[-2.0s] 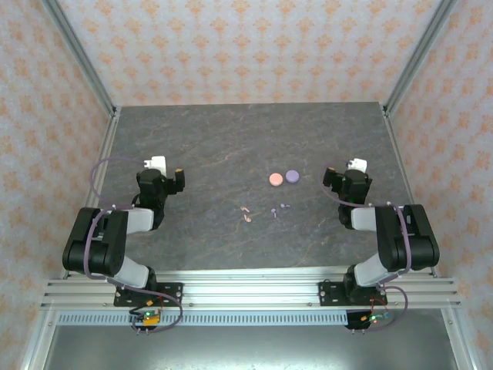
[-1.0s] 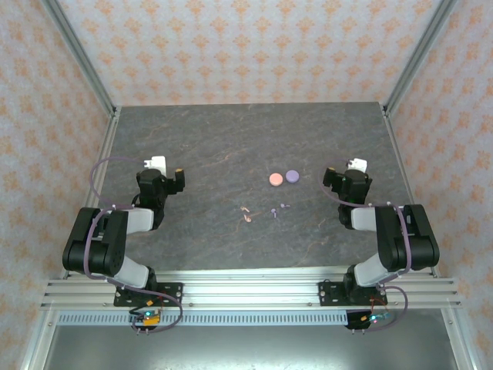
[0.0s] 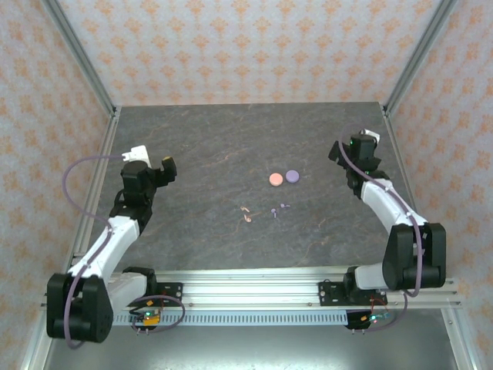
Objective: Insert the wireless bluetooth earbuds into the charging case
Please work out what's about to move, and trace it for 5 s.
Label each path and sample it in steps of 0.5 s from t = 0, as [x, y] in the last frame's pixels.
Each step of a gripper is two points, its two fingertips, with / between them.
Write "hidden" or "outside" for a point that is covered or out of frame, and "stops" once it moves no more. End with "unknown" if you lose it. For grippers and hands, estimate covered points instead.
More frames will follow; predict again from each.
purple charging case: [292, 177] [292, 177] [292, 177] [293, 176] [295, 176] [292, 174] [271, 167] [249, 177] stops
robot's left gripper: [138, 166]/[166, 160] [148, 179]/[175, 170] [158, 186]/[185, 179] [159, 189]/[187, 181] [160, 190]/[187, 183] [160, 191]/[187, 184] [161, 191]/[188, 184] [167, 190]/[193, 182] [182, 191]/[204, 184] [210, 177]/[224, 172] [232, 173]/[236, 173]
robot's right gripper: [340, 148]/[366, 159] [310, 161]/[330, 167] [290, 175]/[308, 176] [287, 175]/[304, 176] [287, 178]/[302, 178] [288, 175]/[301, 175] [259, 165]/[271, 165] [243, 181]/[254, 179] [241, 183]/[256, 179] [244, 178]/[258, 176] [255, 183]/[259, 183]

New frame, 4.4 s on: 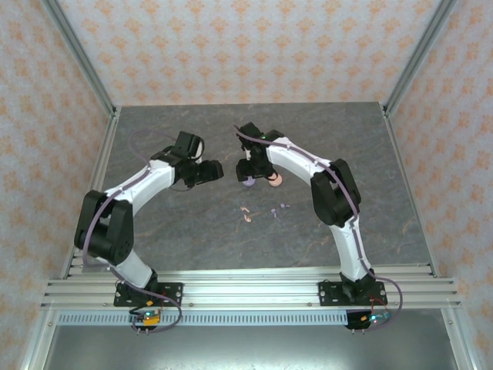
robot's left gripper: [203, 179]/[219, 174] [231, 173]/[235, 172] [236, 177]/[238, 176] [235, 183]/[238, 182] [232, 192]/[236, 191] [235, 170]/[238, 169] [239, 173]/[241, 173] [236, 178]/[238, 177] [232, 184]/[235, 183] [223, 182]/[228, 180] [225, 185]/[232, 181]
robot's right gripper: [243, 179]/[259, 176] [255, 184]/[260, 183] [257, 181]/[260, 181] [254, 177]/[257, 177] [253, 173]/[257, 173] [259, 175]/[263, 175] [256, 185]/[258, 185] [253, 185]/[256, 186] [254, 183]/[257, 183] [258, 178]/[265, 180] [248, 180]/[254, 182]

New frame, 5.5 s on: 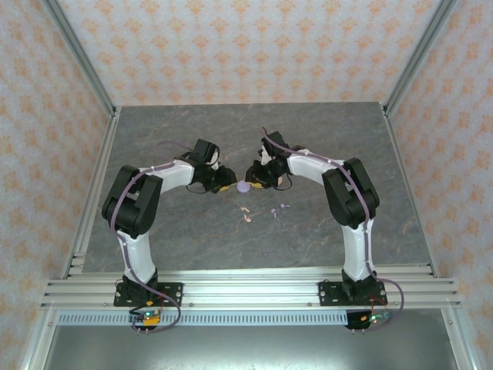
purple charging case: [243, 187] [243, 187] [243, 187] [243, 186] [243, 186] [244, 186] [245, 186] [246, 185] [244, 174] [247, 154] [254, 153]
robot's left gripper: [228, 187]/[235, 183] [231, 188]/[238, 184] [236, 186]/[243, 182] [238, 187]/[244, 183] [238, 186]/[244, 182] [239, 186]/[244, 181] [240, 186]/[245, 182] [243, 185]/[246, 182] [241, 175]/[245, 172] [244, 154]/[247, 153] [251, 152]/[253, 151]
robot's right gripper: [247, 182]/[252, 184] [247, 184]/[252, 186] [248, 183]/[251, 185] [248, 183]/[251, 185] [248, 183]/[251, 184] [249, 183]/[252, 184] [250, 182]/[252, 184] [250, 182]/[253, 183] [264, 173]/[269, 176] [276, 154]/[283, 158] [267, 153]/[274, 157]

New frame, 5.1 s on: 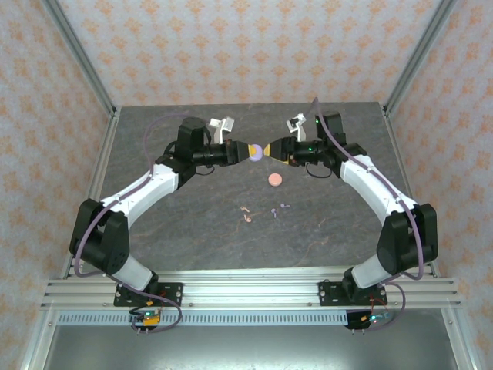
robot's left gripper: [252, 152]/[254, 151] [253, 152]/[255, 152] [255, 152]/[256, 152] [253, 152]/[258, 151] [252, 154]/[256, 153] [252, 149]/[256, 148] [254, 150]/[258, 149] [255, 152]/[257, 152] [249, 153]/[252, 154] [252, 152]/[255, 156] [256, 158]/[258, 162]
robot's right gripper: [265, 152]/[271, 155] [260, 152]/[265, 155] [260, 153]/[262, 154] [260, 150]/[262, 151] [259, 146]/[261, 147] [259, 147]/[261, 148] [259, 147]/[261, 148] [261, 151]/[265, 153] [269, 154]/[277, 155] [265, 161]/[272, 161] [265, 159]/[271, 159]

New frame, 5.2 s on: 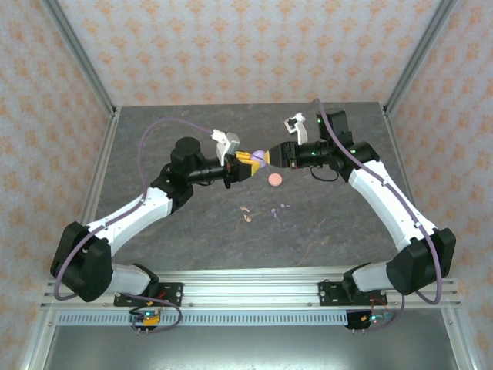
purple charging case: [259, 160] [260, 162] [258, 163] [252, 171] [248, 175] stops
robot's left gripper: [257, 161]/[259, 164] [257, 163]/[259, 167] [255, 164]/[257, 167] [249, 173]/[251, 176] [246, 178]/[249, 182] stops
robot's right gripper: [265, 158]/[272, 158] [267, 155]/[275, 155] [278, 153]/[290, 154] [287, 180]/[296, 182] [287, 198]/[292, 199] [289, 202]/[291, 202] [289, 205]/[291, 205] [290, 206]/[292, 206] [283, 200]/[293, 201] [280, 201]/[290, 200] [279, 203]/[288, 201]

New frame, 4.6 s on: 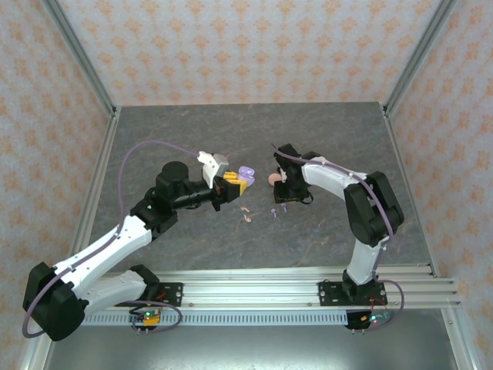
purple earbud: [283, 207] [284, 207] [285, 207] [285, 207] [285, 207] [286, 207] [285, 202] [278, 193] [274, 184] [270, 175] [267, 167]
robot's left gripper: [243, 179]/[246, 183] [243, 179]/[246, 183] [243, 181]/[245, 184] [243, 180]/[245, 184] [242, 180]/[245, 183] [239, 180]/[242, 183] [241, 186]/[244, 188] [246, 187]/[249, 189] [252, 182]/[254, 183] [253, 179]/[255, 181] [254, 177]/[257, 179]
robot's right gripper: [280, 201]/[290, 200] [280, 203]/[288, 202] [280, 205]/[288, 204] [282, 205]/[288, 204] [282, 205]/[287, 204] [282, 204]/[287, 204] [285, 199]/[289, 200] [276, 189]/[280, 190] [269, 177]/[273, 179] [266, 163]/[270, 165] [266, 162]/[270, 164]

